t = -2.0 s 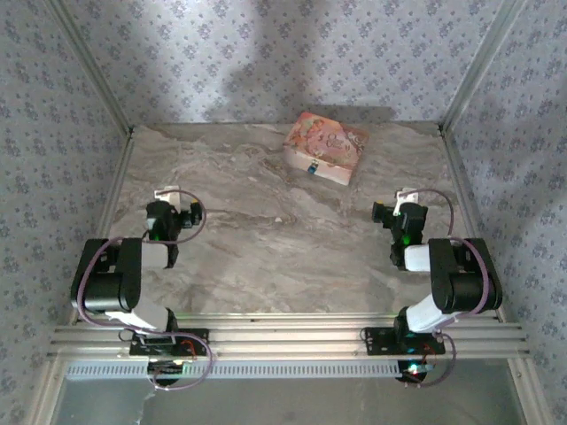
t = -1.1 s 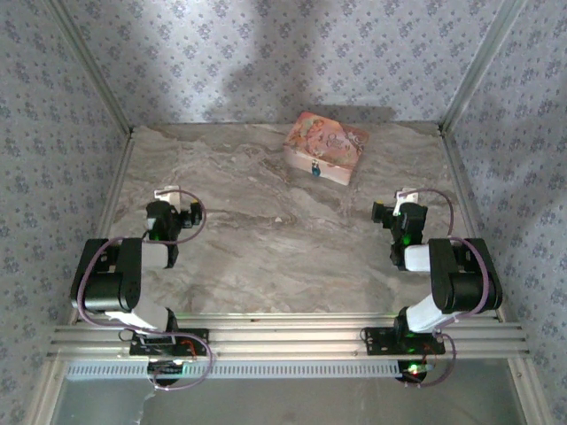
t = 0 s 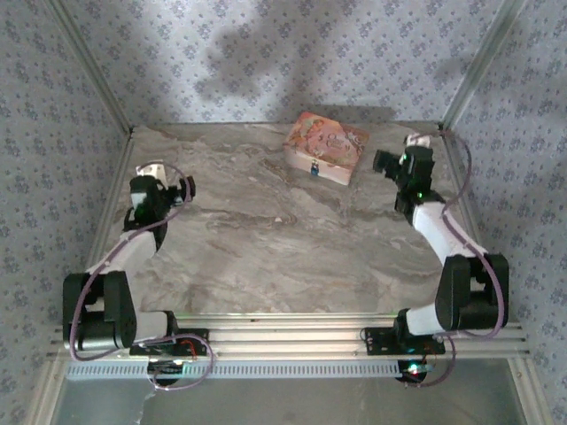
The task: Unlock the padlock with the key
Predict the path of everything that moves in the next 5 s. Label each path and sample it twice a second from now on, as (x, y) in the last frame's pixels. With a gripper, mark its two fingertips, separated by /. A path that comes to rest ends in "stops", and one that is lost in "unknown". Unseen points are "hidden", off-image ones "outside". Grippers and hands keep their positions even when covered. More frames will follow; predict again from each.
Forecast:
pink printed box: (325, 148) (325, 148) (321, 151) (287, 176) (254, 200) (232, 206) (234, 187) (240, 182) stops
small blue padlock: (315, 169) (313, 169) (310, 174) (286, 200) (261, 227) (244, 234) (244, 213) (246, 207) hidden (246, 207) (246, 207)
robot's left gripper: (156, 183)/(186, 178) (170, 185)/(197, 176) (179, 198)/(206, 189) (187, 214)/(211, 203) (193, 247)/(212, 235) (203, 242)/(212, 233) (205, 206)/(214, 199) (193, 193)/(212, 184) (252, 225)/(273, 228) (279, 244)/(302, 253) (272, 228)/(301, 238)
robot's right gripper: (384, 153)/(416, 161) (349, 149)/(369, 159) (339, 162)/(351, 167) (303, 188)/(317, 187) (266, 214)/(285, 206) (255, 202)/(271, 199) (259, 180)/(278, 179) (285, 157)/(317, 151) (370, 193)/(399, 206) (361, 231)/(373, 235) (346, 223)/(356, 226)

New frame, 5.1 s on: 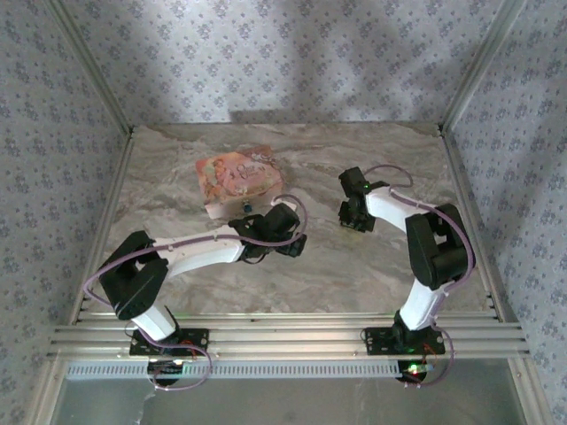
small silver key: hidden hidden hidden hidden hidden hidden (301, 207) (302, 208) (302, 206) (300, 209) (295, 223)
robot's left gripper: (269, 229)/(298, 239) (255, 240)/(284, 250) (249, 242)/(277, 254) (248, 223)/(269, 241) (265, 209)/(275, 220) (280, 212)/(288, 225) (291, 202)/(299, 214) (298, 208)/(303, 217) (303, 208)/(305, 213) (303, 211)/(303, 211) (292, 224)/(292, 225)
robot's right gripper: (348, 224)/(355, 226) (351, 224)/(351, 224) (338, 226)/(338, 226) (321, 213)/(321, 213) (305, 214)/(305, 214) (306, 206)/(306, 206) (304, 205)/(304, 205) (307, 204)/(307, 204) (306, 202)/(306, 202) (307, 203)/(307, 203) (318, 220)/(331, 212)

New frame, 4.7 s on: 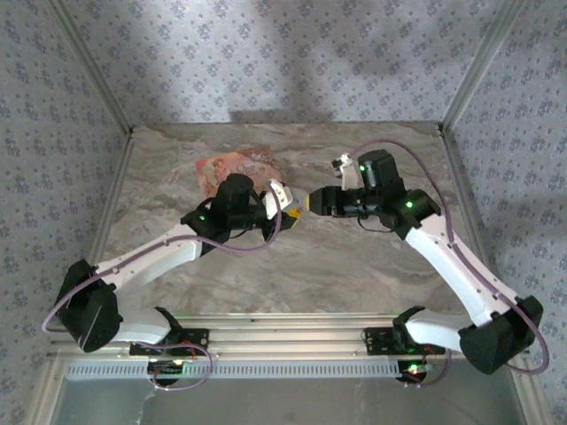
small silver key: (299, 211) (291, 232) (289, 236) (291, 237) (291, 238) (290, 236) (287, 214) (286, 189) (282, 180) (277, 179) (273, 179)
robot's left gripper: (300, 215)/(300, 215) (289, 232)/(290, 232) (288, 238)/(288, 238) (289, 240)/(289, 241) (290, 242)/(290, 242) (289, 242)/(289, 243) (261, 201)/(269, 212) (264, 186)/(270, 184) (272, 178)/(274, 173) (274, 176)/(275, 172) (269, 169)/(269, 169)
robot's right gripper: (307, 203)/(318, 203) (310, 234)/(319, 220) (293, 241)/(295, 228) (294, 235)/(295, 223) (291, 236)/(292, 225) (290, 235)/(290, 235) (293, 214)/(293, 214) (292, 183)/(292, 183) (288, 181)/(288, 181) (278, 177)/(278, 177) (274, 175)/(274, 175)

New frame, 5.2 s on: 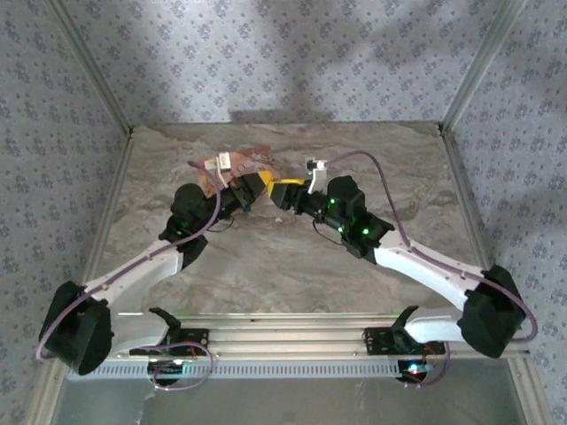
small silver key: (271, 179) (274, 194) (275, 221) (276, 225) (269, 225) (276, 217) (277, 216) (277, 215) (280, 210) stops
robot's left gripper: (269, 174)/(269, 174) (270, 189)/(271, 189) (275, 215)/(275, 215) (277, 218)/(277, 218) (276, 207)/(278, 216) (266, 198)/(273, 202) (274, 203)/(281, 208) (276, 201)/(280, 203) (267, 202)/(275, 205) (271, 201)/(276, 205) (275, 204)/(278, 208)
robot's right gripper: (270, 185)/(282, 183) (307, 198)/(322, 186) (279, 230)/(284, 221) (274, 234)/(277, 227) (271, 229)/(271, 229) (280, 219)/(280, 219) (280, 220)/(280, 220) (280, 219)/(280, 219) stops

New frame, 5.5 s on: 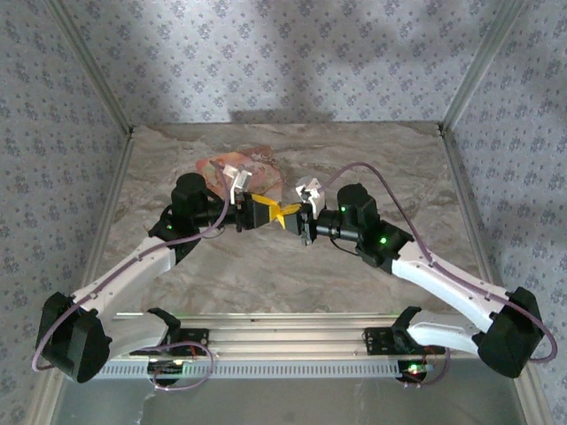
small silver key: (281, 210) (281, 210) (282, 212) (281, 218) (283, 220) stops
robot's left gripper: (277, 205)/(279, 209) (278, 209)/(279, 211) (279, 212)/(279, 212) (277, 216)/(277, 216) (280, 220)/(280, 220) (279, 218)/(279, 219) (279, 218)/(279, 218) (279, 217)/(279, 218) (278, 217)/(278, 217) (257, 202)/(266, 209) (264, 211)/(273, 218)
robot's right gripper: (278, 215)/(278, 215) (279, 216)/(279, 216) (278, 218)/(280, 216) (297, 210)/(305, 202) (284, 207)/(287, 205) (283, 209)/(284, 208) (283, 210)/(285, 208) (283, 211)/(284, 210) (283, 211)/(283, 211) (290, 213)/(290, 213) (286, 215)/(286, 215)

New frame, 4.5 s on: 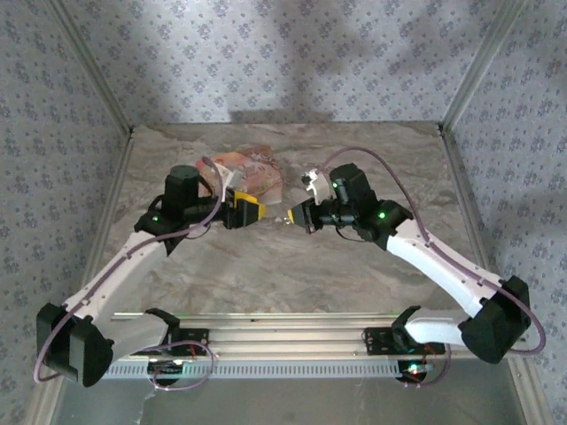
small silver key: (286, 220) (284, 221) (283, 220) (281, 219) (280, 218) (281, 216) (281, 215) (280, 216) (280, 218) (279, 219) (274, 218)
robot's left gripper: (257, 202)/(265, 208) (265, 211)/(274, 219) (271, 214)/(279, 220) (251, 213)/(261, 215) (260, 210)/(266, 215) (272, 209)/(274, 213) (278, 212)/(279, 215) (277, 214)/(277, 215) (275, 213)/(276, 218) (276, 216)/(276, 219) (270, 217)/(270, 217)
robot's right gripper: (290, 213)/(290, 213) (286, 215)/(286, 215) (281, 215)/(281, 215) (282, 214)/(282, 214) (282, 212)/(282, 212) (281, 207)/(281, 207) (282, 204)/(282, 204) (282, 204)/(282, 204) (281, 206)/(281, 206) (280, 208)/(280, 208) (277, 209)/(284, 202)

